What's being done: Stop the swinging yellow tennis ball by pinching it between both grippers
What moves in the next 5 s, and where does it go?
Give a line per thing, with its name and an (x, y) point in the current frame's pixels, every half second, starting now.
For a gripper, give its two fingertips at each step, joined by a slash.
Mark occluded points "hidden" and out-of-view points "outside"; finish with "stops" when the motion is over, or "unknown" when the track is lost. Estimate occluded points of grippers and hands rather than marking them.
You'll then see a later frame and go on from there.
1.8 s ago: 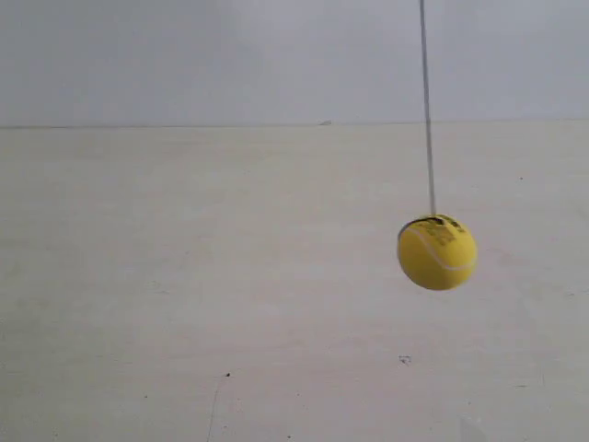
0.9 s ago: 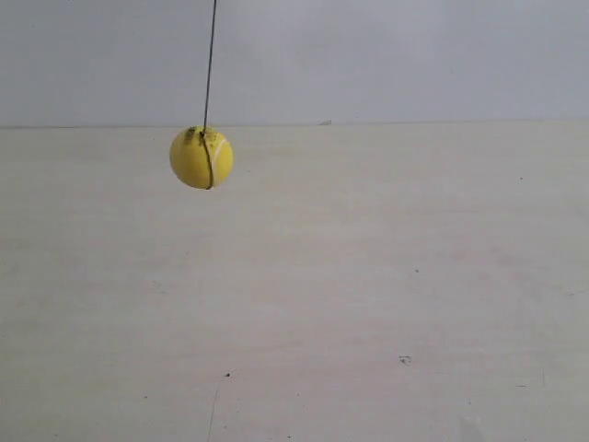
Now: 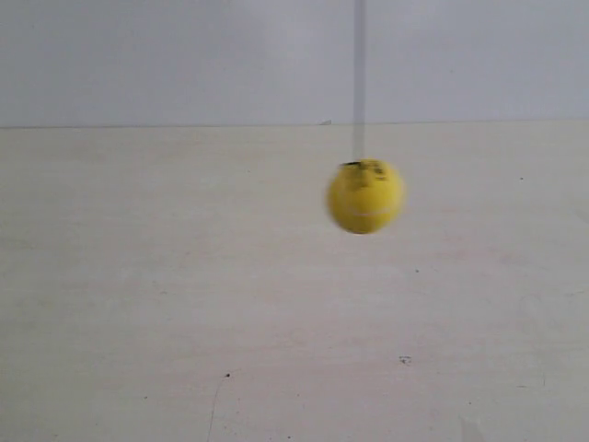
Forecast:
yellow tennis ball on string: (365, 196) (77, 104) (302, 151) (372, 186) (308, 204) (357, 197) (336, 192) (280, 239) (238, 241) (253, 211) (267, 192)
robot's left gripper: outside outside outside (86, 115)/(88, 117) (122, 157)/(122, 159) (182, 175)/(183, 177) (201, 185)/(201, 188) (214, 190)/(214, 193) (230, 199)/(230, 202) (254, 208)/(254, 212) (256, 206)/(256, 210)
robot's right gripper: outside outside outside (569, 115)/(569, 115) (446, 196)/(446, 196) (420, 213)/(420, 213) (413, 207)/(413, 207) (412, 200)/(412, 200) (412, 201)/(412, 201) (395, 206)/(395, 206) (394, 204)/(394, 204)

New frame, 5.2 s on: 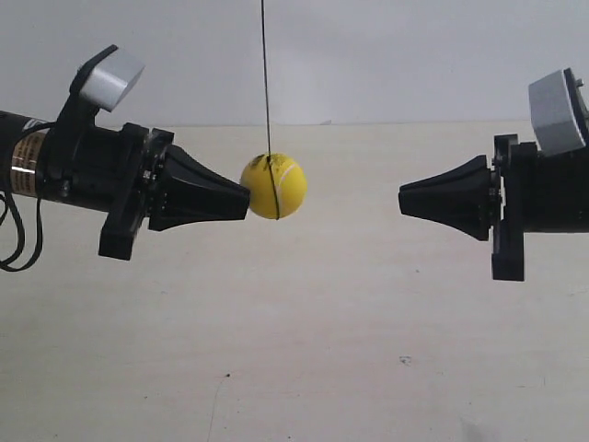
yellow tennis ball on string: (273, 186) (321, 223) (305, 220) (288, 204) (294, 232) (296, 233) (290, 220) (286, 217) stops
robot's left gripper: (257, 205)/(257, 208) (257, 206)/(257, 209) (262, 218)/(262, 222) (271, 222)/(271, 226) (270, 224)/(270, 228) (270, 224)/(270, 228) (270, 225)/(270, 228) (270, 227)/(269, 231) stops
robot's right gripper: (394, 200)/(394, 200) (393, 197)/(393, 197) (384, 210)/(384, 210) (344, 214)/(344, 214) (344, 202)/(344, 202) (342, 221)/(342, 221) (319, 227)/(319, 227) (309, 227)/(309, 227) stops

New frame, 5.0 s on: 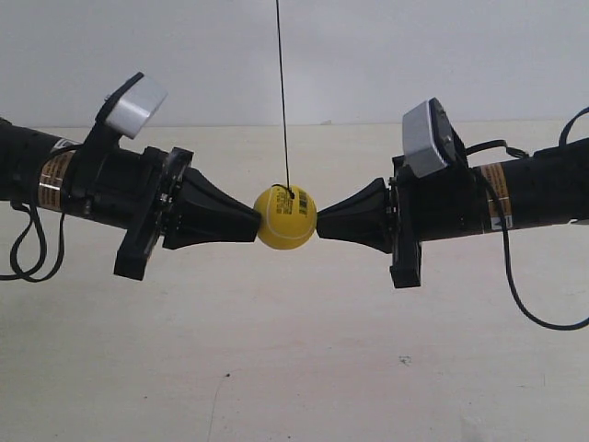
yellow tennis ball on string: (285, 217) (270, 226) (276, 250) (276, 227) (233, 245) (290, 240) (269, 250) (246, 255) (264, 250) (283, 238) (282, 238)
robot's left gripper: (269, 229)/(269, 233) (238, 210)/(237, 213) (237, 210)/(237, 213) (237, 211)/(236, 214) (238, 219)/(238, 222) (254, 225)/(254, 228) (259, 227)/(258, 231) stops

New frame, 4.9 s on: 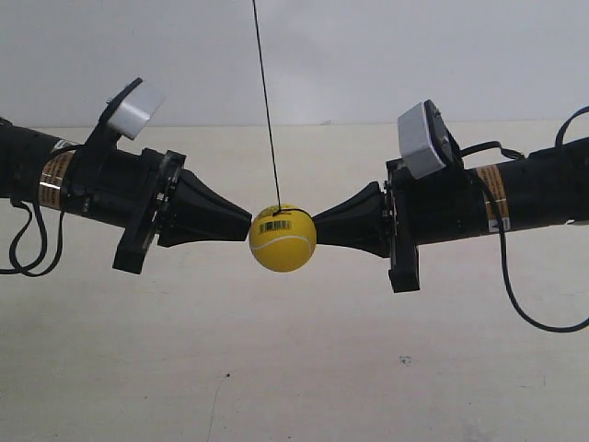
yellow tennis ball on string: (283, 238) (282, 238) (281, 237) (266, 234) (241, 230) (234, 229) (256, 230) (251, 233) (240, 239) (260, 244) (241, 245)
robot's left gripper: (258, 228)/(258, 231) (258, 228)/(258, 231) (258, 226)/(258, 229) (249, 220)/(248, 224) (229, 202)/(228, 205) (189, 137)/(189, 140) (151, 98)/(152, 103) (131, 88)/(132, 93) (101, 50)/(102, 56) (126, 114)/(127, 119) (172, 187)/(172, 192)
robot's right gripper: (305, 233)/(305, 233) (306, 236)/(306, 236) (309, 235)/(309, 235) (309, 235)/(309, 235) (327, 215)/(327, 215) (348, 143)/(348, 143) (409, 54)/(409, 54) (435, 42)/(435, 42) (432, 53)/(432, 53) (405, 145)/(405, 145) (376, 182)/(376, 182)

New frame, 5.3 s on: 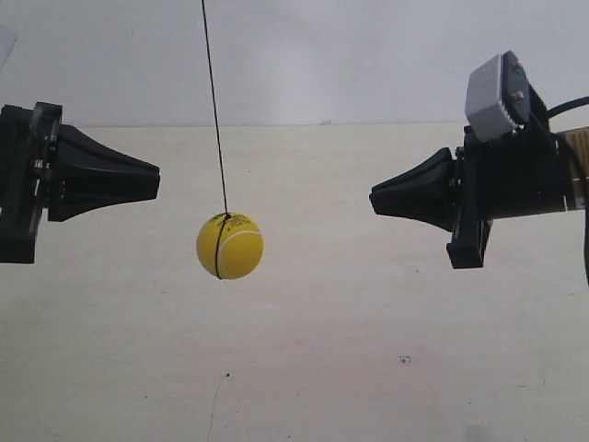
yellow tennis ball on string: (230, 246) (237, 236) (245, 234) (255, 250) (243, 221) (259, 234) (264, 243) (243, 236) (238, 230) (247, 240) (255, 245)
robot's left gripper: (165, 182)/(165, 186) (169, 196)/(169, 199) (174, 202)/(174, 205) (176, 207)/(176, 210) (194, 227)/(194, 231) (201, 232)/(201, 236) (208, 238)/(208, 242) (221, 250)/(221, 253) (223, 251)/(223, 254) (230, 253)/(230, 257) (230, 253)/(230, 257)
robot's right gripper: (366, 202)/(366, 202) (352, 215)/(352, 215) (344, 205)/(344, 205) (339, 219)/(339, 219) (335, 213)/(335, 213) (313, 218)/(313, 218) (296, 227)/(296, 227) (293, 227)/(293, 227) (293, 227)/(293, 227) (292, 221)/(292, 221) (287, 221)/(287, 221)

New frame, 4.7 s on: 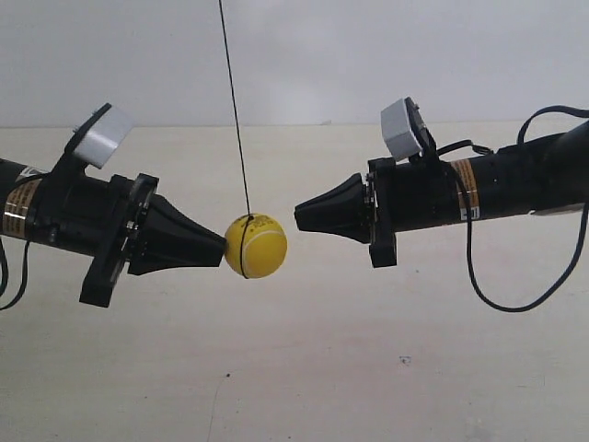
yellow tennis ball on string: (255, 246) (255, 245) (231, 229) (252, 243) (255, 247) (254, 247) (253, 248) (250, 243) (246, 238) (244, 229) (244, 252)
robot's left gripper: (230, 253)/(230, 257) (230, 253)/(230, 257) (230, 253)/(230, 257) (230, 253)/(230, 257) (230, 253)/(230, 257) (230, 253)/(230, 257) (230, 253)/(230, 257) (230, 253)/(230, 257) (230, 253)/(230, 257) (226, 252)/(226, 255) (182, 197)/(183, 200)
robot's right gripper: (291, 219)/(291, 219) (283, 224)/(283, 224) (283, 224)/(283, 224) (281, 215)/(281, 215) (267, 233)/(267, 233) (265, 234)/(265, 234) (265, 234)/(265, 234) (285, 227)/(285, 227) (287, 225)/(287, 225) (287, 226)/(287, 226) (283, 184)/(283, 184)

